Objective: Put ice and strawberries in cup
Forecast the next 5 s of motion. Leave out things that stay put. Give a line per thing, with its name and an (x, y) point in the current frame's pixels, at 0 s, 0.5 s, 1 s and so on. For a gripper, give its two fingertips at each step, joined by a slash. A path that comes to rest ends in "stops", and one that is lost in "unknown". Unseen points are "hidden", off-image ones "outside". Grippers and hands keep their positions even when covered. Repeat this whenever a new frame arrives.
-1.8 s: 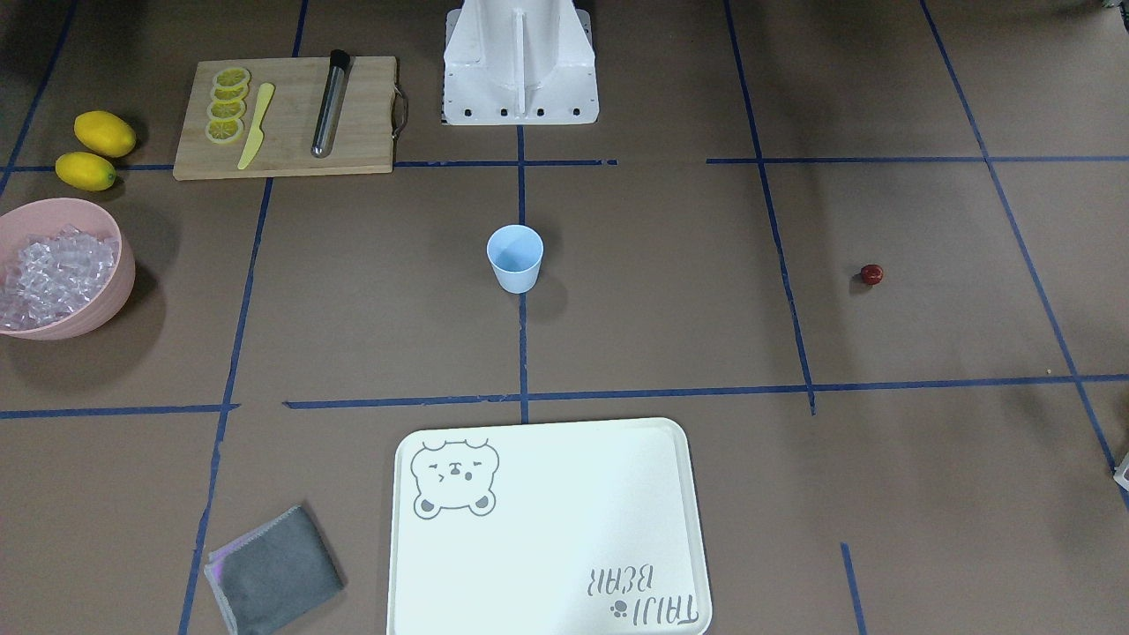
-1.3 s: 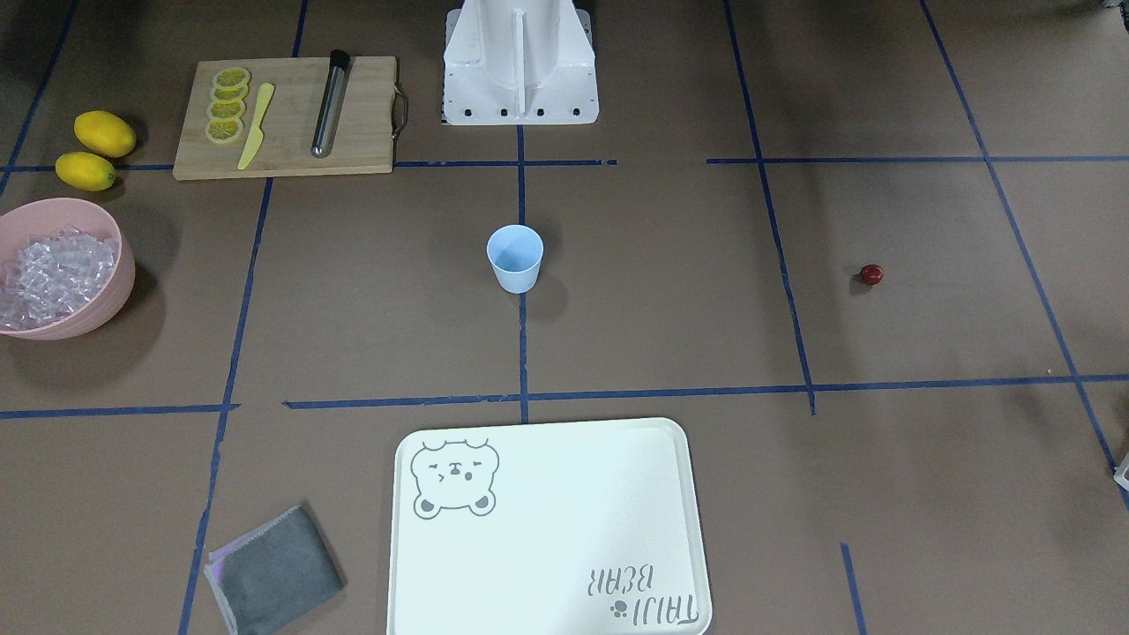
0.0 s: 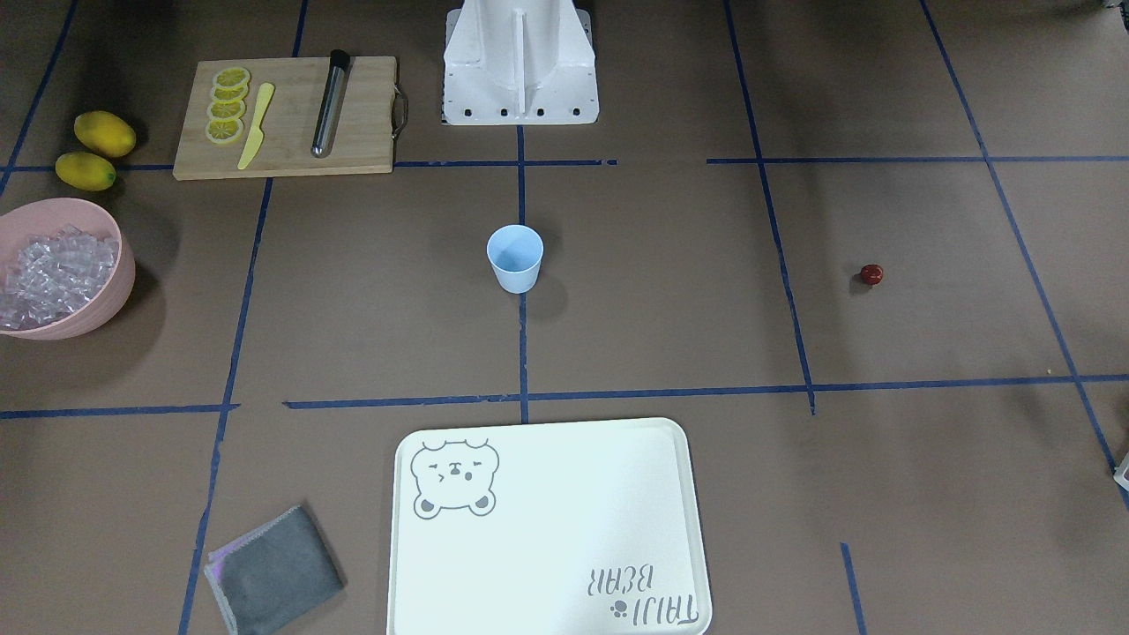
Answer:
clear ice cube: (41, 258) (41, 258) (41, 258) (41, 258) (41, 258) (41, 258) hidden hidden hidden hidden (250, 237)
robot's right gripper: outside (13, 226)/outside (35, 236)/outside (54, 237)/outside (67, 237)/(3, 264) (60, 245)/(22, 261) (38, 248)/(22, 254) outside outside (101, 245)/(82, 248) (279, 236)/(262, 239)

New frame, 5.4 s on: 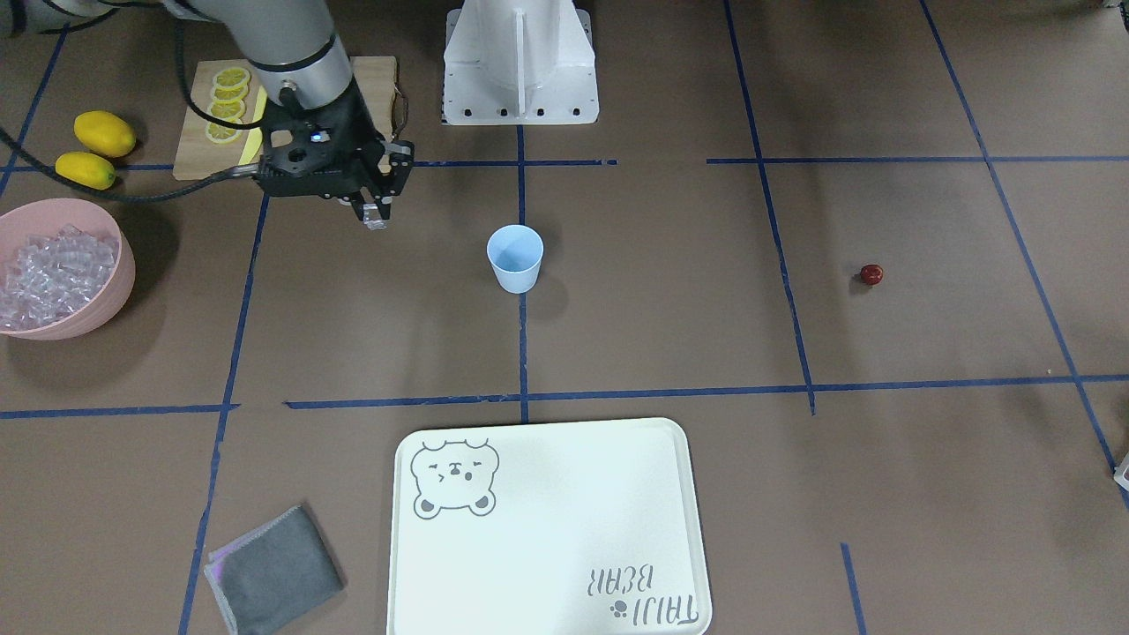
clear ice cube: (374, 217) (456, 228) (512, 236) (513, 242) (513, 251) (513, 261) stops
robot's right gripper: (389, 215)/(371, 216) (495, 222)/(478, 221) (522, 237)/(506, 236) (531, 236)/(497, 235) (546, 230)/(481, 228) (514, 245)/(446, 246) (393, 264)/(318, 275) (243, 280)/(168, 303) (67, 262)/outside (11, 242)/outside (29, 247)/outside

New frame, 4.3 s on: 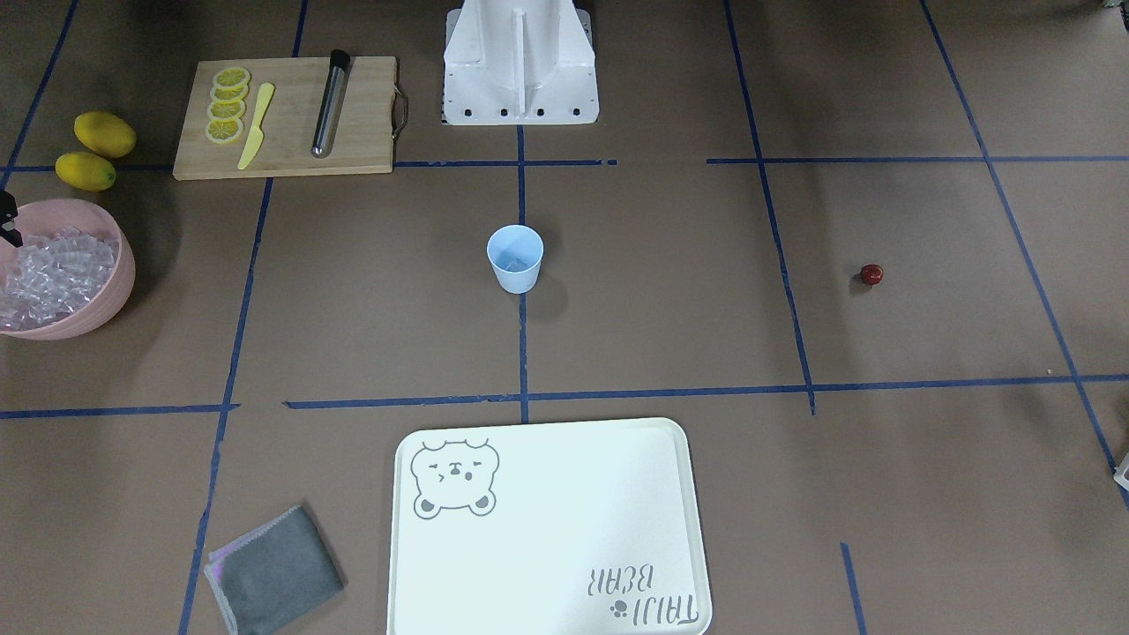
robot's right gripper: (19, 243)/outside (18, 245)/outside (48, 259)/outside (51, 272)/outside (57, 272)/outside (58, 274)/(6, 288) (58, 275)/(7, 288) (52, 278)/(18, 287) (47, 279)/(24, 285) (21, 270)/outside (9, 227)/outside

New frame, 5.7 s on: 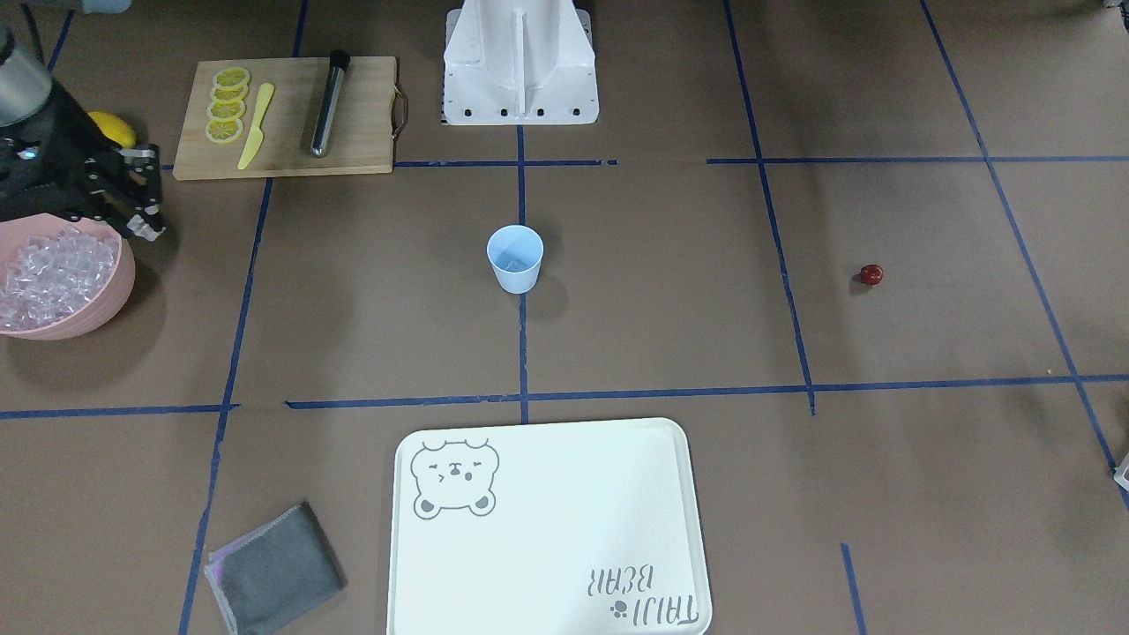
clear ice cube: (143, 226) (271, 217) (400, 208) (465, 213) (507, 222) (509, 237) (511, 257) stops
robot's right gripper: (156, 227)/(130, 233) (325, 217)/(302, 221) (425, 209)/(402, 211) (491, 217)/(469, 218) (517, 225)/(496, 226) (516, 231)/(496, 231) (525, 231)/(493, 232) (539, 230)/(478, 233) (505, 249)/(435, 252) (379, 263)/(302, 275) (225, 247)/(142, 267)

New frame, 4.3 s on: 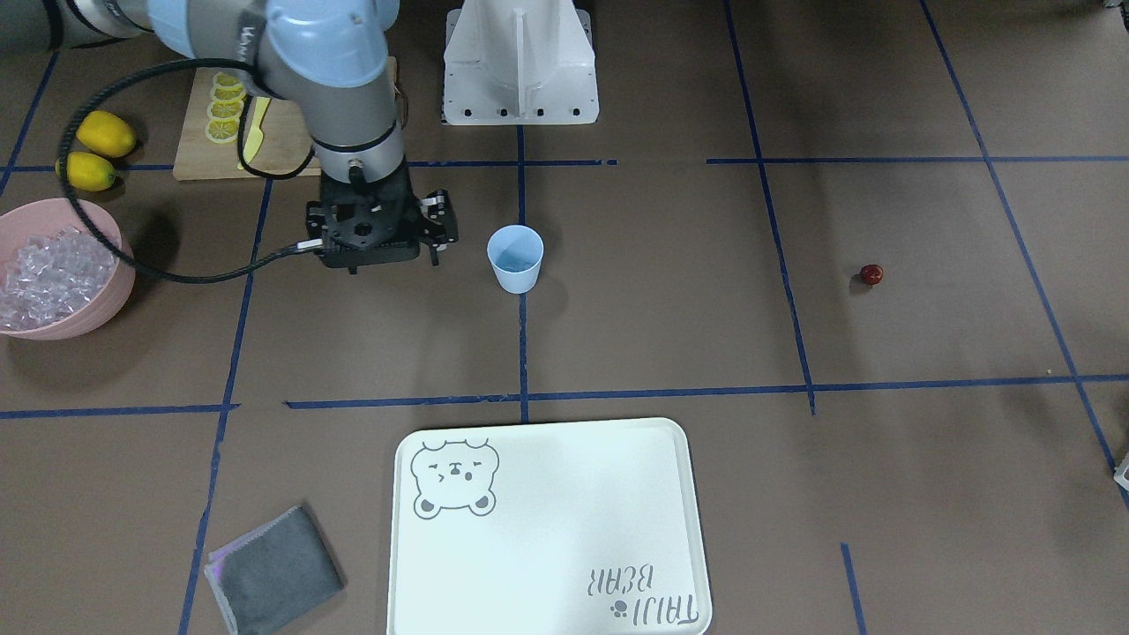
robot's right gripper: (432, 261)/(358, 269) (285, 256)/(204, 274) (131, 229)/(44, 253) (71, 226)/outside (93, 250)/(14, 266) (95, 256)/(20, 271) (98, 249)/(27, 264) (106, 250)/(41, 264) (104, 256)/(47, 268) (92, 260)/(71, 265) (79, 249)/(57, 254)

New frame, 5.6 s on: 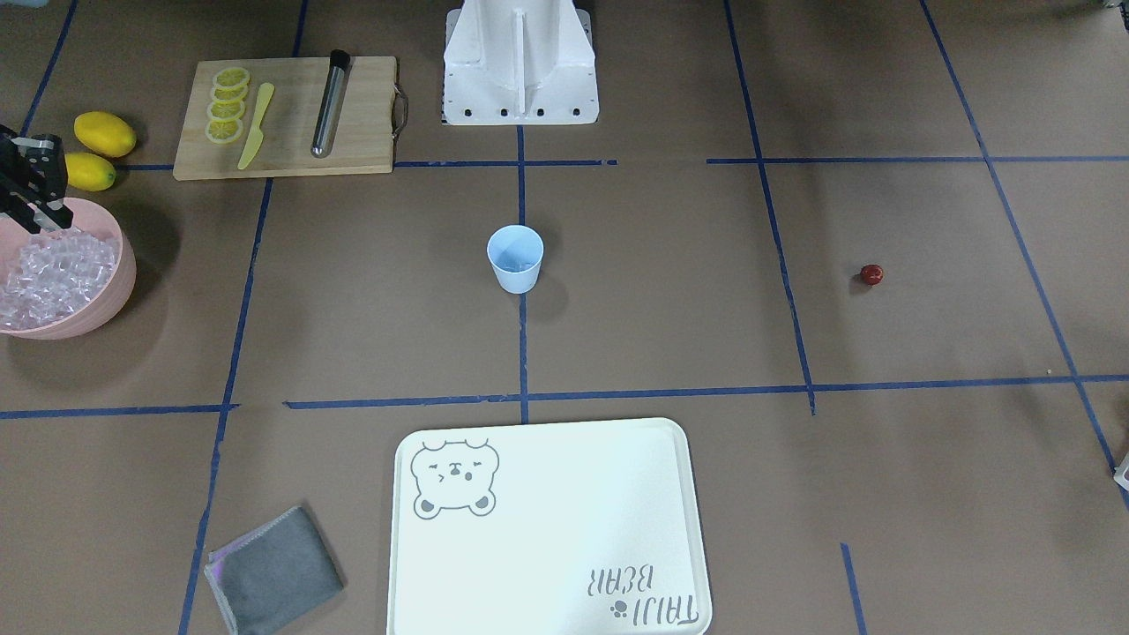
clear ice cube: (48, 220) (234, 212) (353, 213) (429, 220) (506, 228) (517, 240) (514, 254) stops
robot's left gripper: outside outside outside outside outside outside outside outside outside outside outside/(1115, 237)
robot's right gripper: (72, 224)/(47, 228) (242, 214)/(219, 219) (415, 218)/(393, 220) (523, 230)/(502, 230) (532, 236)/(513, 236) (533, 239)/(496, 237) (527, 235)/(457, 235) (388, 264)/(304, 274) (137, 294)/(38, 322) outside outside

